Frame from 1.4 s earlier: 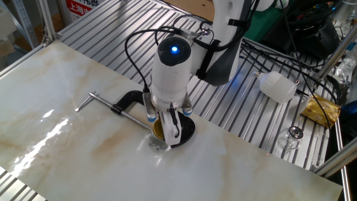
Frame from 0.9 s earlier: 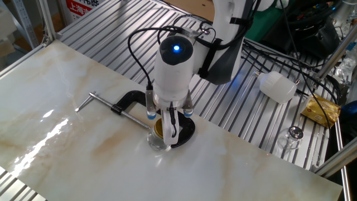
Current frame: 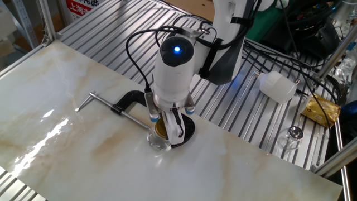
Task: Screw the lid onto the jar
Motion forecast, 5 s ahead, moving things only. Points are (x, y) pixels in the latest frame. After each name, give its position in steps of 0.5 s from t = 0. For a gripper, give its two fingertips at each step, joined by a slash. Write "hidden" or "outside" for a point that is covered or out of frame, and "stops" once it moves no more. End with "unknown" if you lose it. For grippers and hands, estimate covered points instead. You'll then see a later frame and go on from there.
gold metal lid: (165, 128) (162, 130) (159, 131) (158, 132) (158, 132) (158, 132) (159, 133) (159, 133) (158, 133) (156, 132) (154, 131)
gripper: (164, 120)/(168, 137) (164, 120)/(168, 137) (162, 117)/(171, 139) (153, 120)/(167, 142) (150, 125)/(168, 145) (150, 126)/(170, 143) (146, 124)/(168, 139) stops

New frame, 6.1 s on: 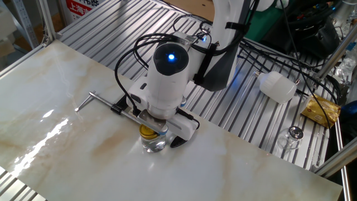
gold metal lid: (150, 130) (150, 131) (150, 131) (153, 133) (152, 132) (152, 132) (155, 135) stops
gripper: (147, 126)/(169, 139) (158, 133)/(158, 133) (158, 135)/(159, 135) (158, 135)/(159, 135) (158, 135)/(159, 135) (152, 130)/(166, 140) (152, 128)/(172, 144) (152, 128)/(172, 144) (148, 129)/(170, 144) (148, 126)/(170, 140) (147, 127)/(169, 139)

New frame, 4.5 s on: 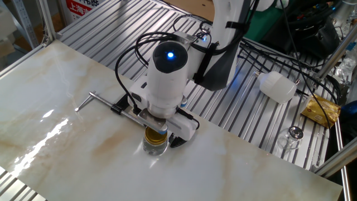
gripper: (148, 126)/(170, 140) (147, 127)/(169, 139) (145, 128)/(168, 140) (144, 129)/(166, 141) (143, 129)/(167, 140) (143, 129)/(167, 140) (143, 129)/(167, 140) (145, 130)/(165, 139) (147, 130)/(163, 140) (148, 128)/(162, 141) (150, 127)/(161, 142)

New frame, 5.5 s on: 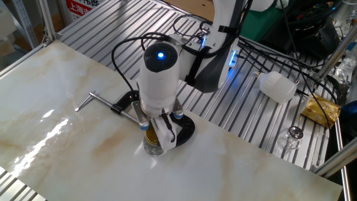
gripper: (152, 127)/(159, 143) (154, 126)/(158, 143) (157, 126)/(157, 144) (159, 127)/(155, 143) (161, 127)/(153, 143) (162, 128)/(152, 142) (163, 128)/(152, 142) (163, 128)/(152, 142) (164, 127)/(151, 143) (163, 125)/(151, 146) (159, 125)/(151, 147)

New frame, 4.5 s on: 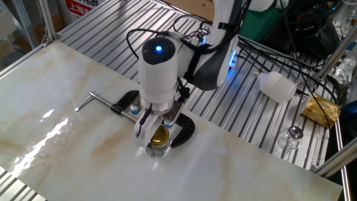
gripper: (163, 125)/(151, 146) (159, 125)/(151, 147) (155, 123)/(153, 147) (154, 121)/(158, 145) (154, 114)/(163, 137) (155, 109)/(166, 132) (151, 112)/(162, 135) (152, 115)/(163, 137) (152, 117)/(163, 139) (152, 118)/(163, 141) (153, 119)/(164, 142)

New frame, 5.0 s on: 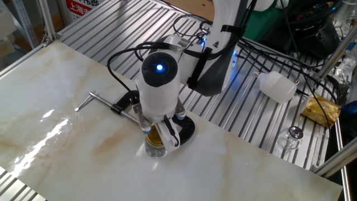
gripper: (153, 119)/(164, 142) (154, 120)/(164, 142) (151, 120)/(162, 143) (151, 124)/(163, 146) (152, 126)/(165, 147) (152, 126)/(167, 147) (153, 126)/(168, 146) (151, 124)/(166, 144) (152, 125)/(166, 145) stops

